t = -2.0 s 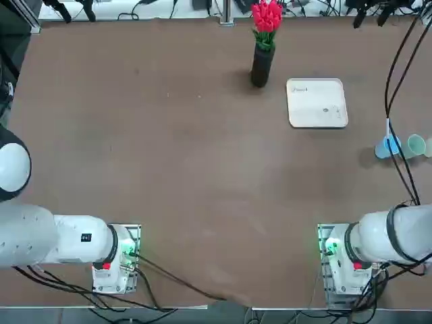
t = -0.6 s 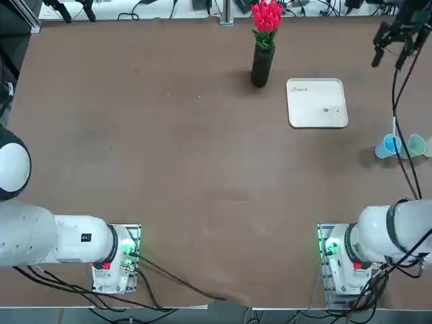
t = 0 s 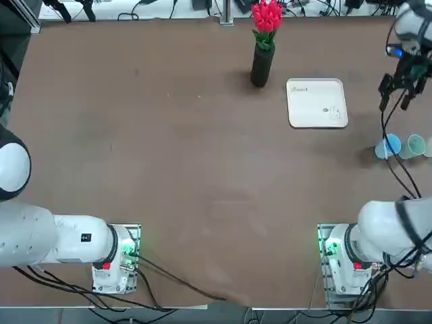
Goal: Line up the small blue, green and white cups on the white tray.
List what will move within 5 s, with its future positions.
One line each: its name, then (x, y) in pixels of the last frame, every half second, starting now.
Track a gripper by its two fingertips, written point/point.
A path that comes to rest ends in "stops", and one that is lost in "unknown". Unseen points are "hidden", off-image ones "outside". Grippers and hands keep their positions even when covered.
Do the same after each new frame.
small blue cup: (387, 146) (387, 146) (387, 146) (387, 146) (388, 147) (385, 136) (381, 113) (347, 85) (320, 85) (309, 91) (303, 95)
right gripper: (381, 109)/(404, 109) (387, 132)/(407, 132) (378, 142)/(397, 141) (374, 147)/(390, 147) (376, 148)/(384, 149) (377, 134)/(381, 135) (375, 109)/(379, 109) (339, 81)/(343, 81) (312, 80)/(316, 80) (302, 87)/(306, 87) (296, 91)/(300, 91)

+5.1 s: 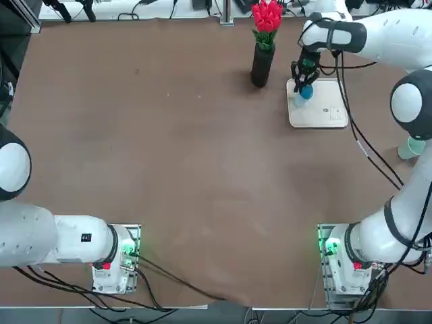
small green cup: (412, 146) (412, 146) (412, 146) (412, 146) (412, 146) (412, 146) (412, 146) (412, 146) (412, 147) (412, 145) (404, 123)
right gripper: (296, 91)/(300, 91) (293, 92)/(299, 93) (292, 87)/(304, 91) (308, 71)/(327, 78) (357, 62)/(376, 74) (403, 84)/(420, 99) (417, 107)/(430, 125) (413, 125)/(422, 143) (408, 134)/(414, 145) (406, 134)/(410, 139) (399, 110)/(403, 115)

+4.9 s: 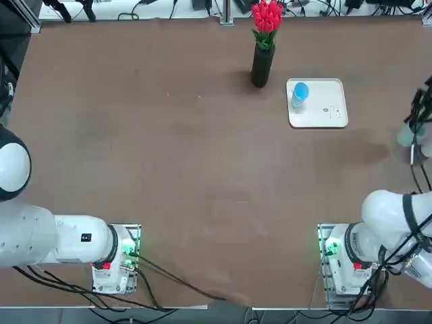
small green cup: (411, 134) (383, 89) (341, 85) (325, 90) (321, 93) (319, 95) stops
right gripper: (406, 122)/(410, 126) (378, 76)/(383, 80) (336, 74)/(340, 77) (322, 78)/(325, 83) (318, 81)/(321, 86) (317, 84)/(319, 88) (317, 84)/(319, 90) (321, 72)/(325, 88) (351, 74)/(362, 91) (396, 86)/(409, 105) outside

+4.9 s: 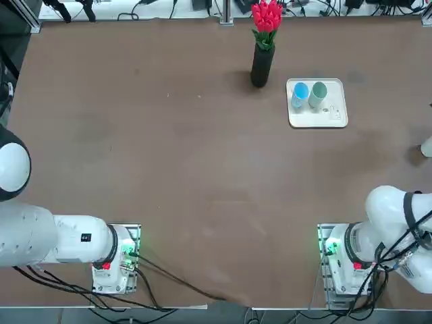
small white cup: (431, 146) (431, 146) (431, 146) (425, 137) (413, 118) (401, 99) (376, 97) (351, 95) (337, 95) stops
right gripper: outside outside outside (421, 124)/(425, 134) (406, 106)/(412, 112) (391, 88)/(398, 90) (369, 86)/(374, 89) (346, 84)/(350, 88) (332, 84)/(335, 89) (332, 86)/(335, 92) (334, 87)/(336, 93)

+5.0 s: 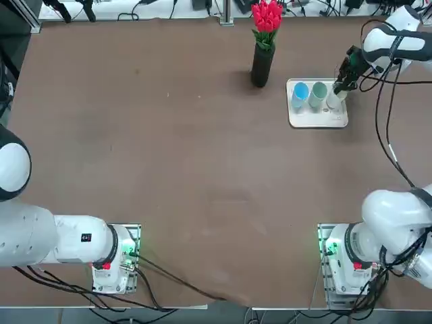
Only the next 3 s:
right gripper: (334, 87)/(336, 93) (339, 72)/(344, 86) (349, 51)/(361, 68) (365, 37)/(385, 51) (370, 29)/(393, 36) (362, 22)/(386, 22) (352, 11)/(377, 9)

